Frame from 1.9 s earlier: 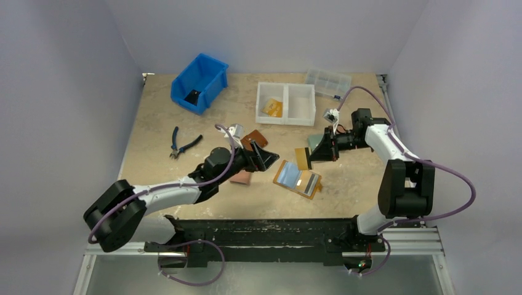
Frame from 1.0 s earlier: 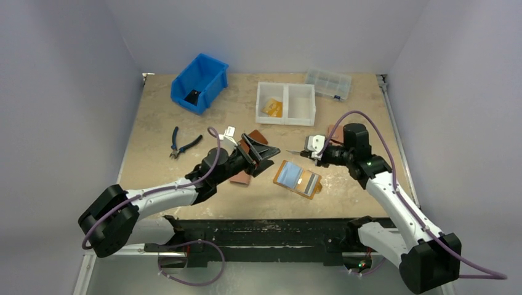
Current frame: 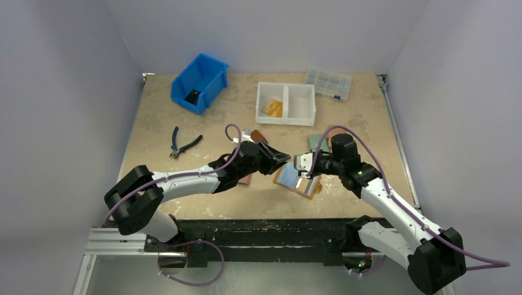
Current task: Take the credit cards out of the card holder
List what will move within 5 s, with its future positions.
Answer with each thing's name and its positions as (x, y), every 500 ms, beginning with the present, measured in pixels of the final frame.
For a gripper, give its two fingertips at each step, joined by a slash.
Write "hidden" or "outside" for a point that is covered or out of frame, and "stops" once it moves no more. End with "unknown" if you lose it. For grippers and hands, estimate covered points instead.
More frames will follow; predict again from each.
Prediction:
gold credit card: (290, 157) (288, 154) (278, 129) (273, 99) (272, 108) stops
robot's left gripper: (286, 161)/(289, 157) (288, 157)/(288, 156) (266, 119)/(266, 119) (272, 96)/(272, 96) (255, 92)/(268, 91) (226, 102)/(245, 100) (250, 154)/(265, 155) (274, 176)/(283, 179) (288, 176)/(291, 176) (296, 176)/(297, 177) (297, 179)/(299, 180)
robot's right gripper: (294, 161)/(294, 161) (295, 181)/(293, 156) (301, 174)/(302, 148) (301, 176)/(303, 150) (302, 176)/(303, 150) (306, 175)/(308, 150) (308, 171)/(313, 148) (311, 169)/(312, 163) (311, 179)/(311, 178) (313, 183)/(313, 182) (314, 183)/(314, 183)

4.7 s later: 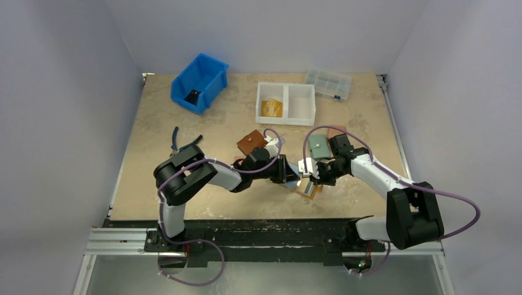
gold credit card: (308, 183) (306, 184) (303, 183) (301, 183) (298, 183) (293, 182) (289, 179) stops
robot's left gripper: (297, 178)/(299, 178) (297, 179)/(300, 180) (298, 178)/(301, 178) (298, 178)/(300, 178) (295, 178)/(295, 178) (290, 180)/(291, 180) (288, 177)/(288, 178) (289, 181)/(290, 182) stops
robot's right gripper: (314, 183)/(314, 183) (313, 184)/(313, 184) (309, 180)/(309, 180) (308, 180)/(308, 180) (307, 180)/(307, 179) (305, 181)/(305, 175) (303, 187)/(304, 167) (302, 186)/(302, 166) (301, 183)/(301, 182) stops

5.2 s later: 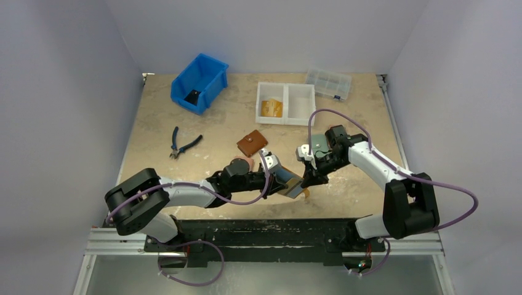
gold credit card: (287, 183) (286, 183) (282, 181) (274, 174) (275, 182) (285, 191) (287, 186) (291, 174) (299, 155) (297, 120) (283, 111)
robot's left gripper: (287, 185)/(287, 186) (287, 185)/(287, 186) (281, 182)/(282, 183) (269, 171)/(269, 172) (271, 181)/(271, 181) (284, 187)/(285, 188) (285, 186)/(286, 187) (255, 160)/(264, 164) (225, 135)/(246, 142) (204, 149)/(228, 156) (199, 147)/(225, 153)
robot's right gripper: (301, 185)/(301, 184) (301, 186)/(301, 185) (302, 185)/(302, 185) (304, 182)/(306, 174) (304, 176)/(305, 152) (299, 193)/(294, 177) (294, 186)/(294, 186) (299, 174)/(299, 174) (307, 155)/(307, 155) (308, 118)/(308, 118) (301, 106)/(301, 106)

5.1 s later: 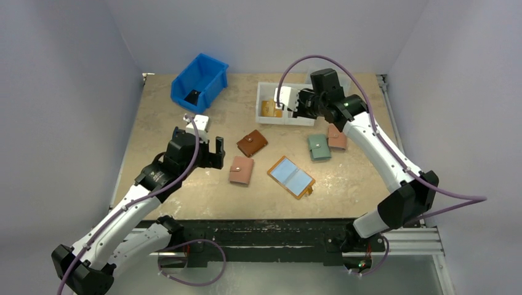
robot's left gripper: (199, 147)/(224, 152) (197, 146)/(222, 151) (195, 146)/(221, 151) (195, 146)/(220, 151) (194, 146)/(220, 151) (193, 146)/(219, 151) (200, 147)/(225, 153) (219, 155)/(238, 164) (233, 170)/(248, 175) (226, 161)/(243, 168) (222, 158)/(240, 166)
robot's right gripper: (300, 106)/(300, 106) (295, 100)/(295, 100) (288, 97)/(288, 97) (274, 97)/(274, 97) (273, 107)/(275, 95) (263, 113)/(267, 100) (287, 134)/(294, 110) (307, 150)/(318, 131) (308, 178)/(310, 158) (309, 192)/(306, 174) (311, 196)/(306, 180)

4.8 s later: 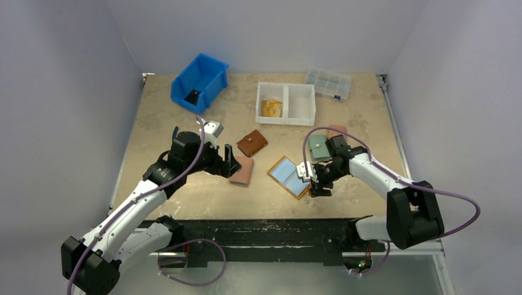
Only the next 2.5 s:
robot's left gripper: (222, 159)/(240, 166) (220, 157)/(239, 164) (212, 151)/(233, 155) (211, 134)/(233, 137) stops
robot's right gripper: (311, 196)/(307, 180) (310, 197)/(306, 183) (318, 149)/(330, 130) (331, 116)/(354, 108) (328, 116)/(350, 109) (328, 116)/(349, 108)

